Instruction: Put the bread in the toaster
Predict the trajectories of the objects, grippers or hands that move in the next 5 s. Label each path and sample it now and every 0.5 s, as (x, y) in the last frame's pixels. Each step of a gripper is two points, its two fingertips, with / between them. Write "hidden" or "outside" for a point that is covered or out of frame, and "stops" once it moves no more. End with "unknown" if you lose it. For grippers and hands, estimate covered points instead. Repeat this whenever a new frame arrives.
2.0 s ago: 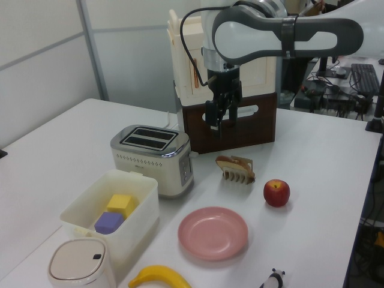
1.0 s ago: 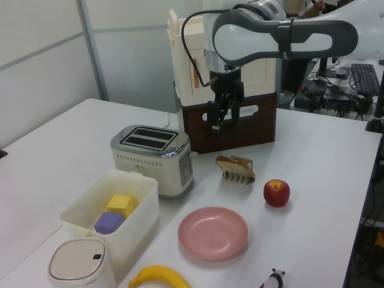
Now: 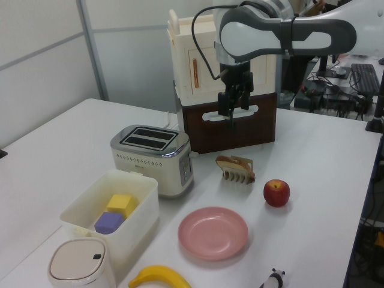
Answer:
slice of bread: (235, 169) (235, 169) (235, 169) (235, 169) (235, 168) (232, 155) (222, 135) (203, 124) (173, 110) (151, 117) (142, 129)
gripper: (244, 110)/(229, 125) (248, 113)/(237, 130) (244, 133)/(235, 151) (238, 149)/(232, 167) (233, 161)/(231, 167) (233, 147)/(232, 149) (229, 128)/(228, 130) (209, 112)/(207, 113) (178, 99)/(176, 100) (157, 107)/(155, 108) (147, 124)/(146, 125)

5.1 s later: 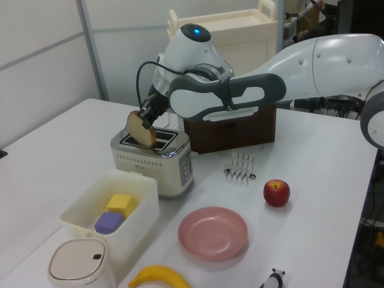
slice of bread: (141, 130) (148, 137) (144, 143) (144, 143) (144, 143) (144, 142) (145, 137) (146, 132) (147, 130) (149, 130) (147, 134)
gripper: (147, 125)/(146, 126) (160, 137)/(155, 140) (169, 129)/(150, 138) (169, 125)/(150, 135) (161, 126)/(148, 144) (163, 132)/(155, 150) (158, 140)/(156, 144) (163, 129)/(161, 132) (160, 133)/(157, 134) (162, 130)/(159, 131) (160, 136)/(157, 137)

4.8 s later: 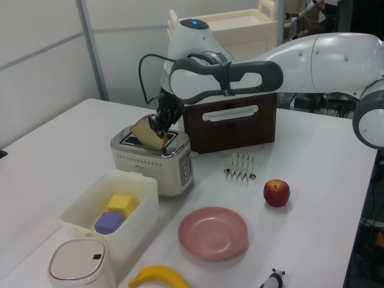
slice of bread: (149, 133) (145, 135) (145, 137) (145, 137) (144, 138) (150, 136) (158, 136) (151, 140) (147, 141) stops
gripper: (162, 135)/(160, 136) (158, 138)/(155, 139) (164, 135)/(148, 143) (163, 119)/(146, 136) (153, 131)/(143, 144) (154, 134)/(151, 137) (167, 133)/(164, 135) (173, 142)/(162, 150) (168, 128)/(147, 140) (173, 114)/(149, 124) (212, 114)/(189, 128)

